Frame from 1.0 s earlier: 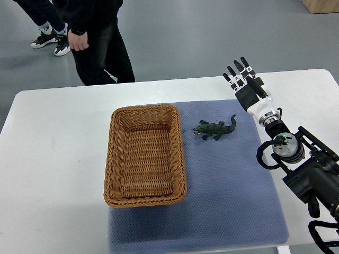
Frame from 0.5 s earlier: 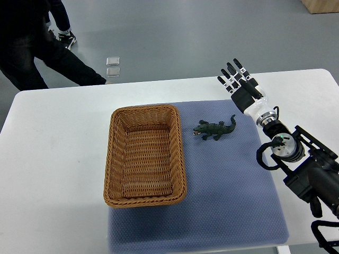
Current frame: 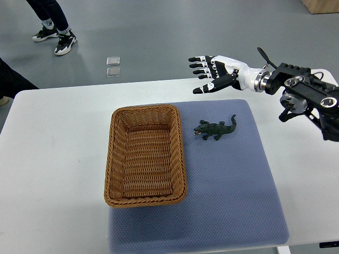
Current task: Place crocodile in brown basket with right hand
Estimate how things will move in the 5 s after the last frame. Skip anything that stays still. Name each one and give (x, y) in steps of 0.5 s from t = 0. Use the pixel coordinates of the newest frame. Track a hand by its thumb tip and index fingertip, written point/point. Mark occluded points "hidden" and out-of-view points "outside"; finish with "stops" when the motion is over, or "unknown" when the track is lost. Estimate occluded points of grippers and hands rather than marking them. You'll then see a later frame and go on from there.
dark green toy crocodile: (215, 129) (215, 129) (215, 129) (215, 129) (215, 131) (217, 129) (211, 97) (177, 96) (142, 122) (136, 138) (132, 142)
right robot hand: (194, 92)/(190, 60) (211, 117)/(188, 91) (217, 127)/(193, 103) (221, 134)/(198, 114) (220, 137)/(203, 123) (221, 136)/(208, 123) (215, 103)/(200, 90) (182, 102)/(165, 88) (147, 129)/(130, 114) (144, 146)/(124, 128) (149, 153)/(120, 129)

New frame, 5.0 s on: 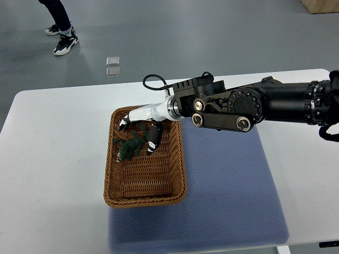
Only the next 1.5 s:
right robot hand: (149, 153)/(120, 129) (139, 110)/(113, 77) (183, 34)/(188, 4) (236, 57)/(234, 37)

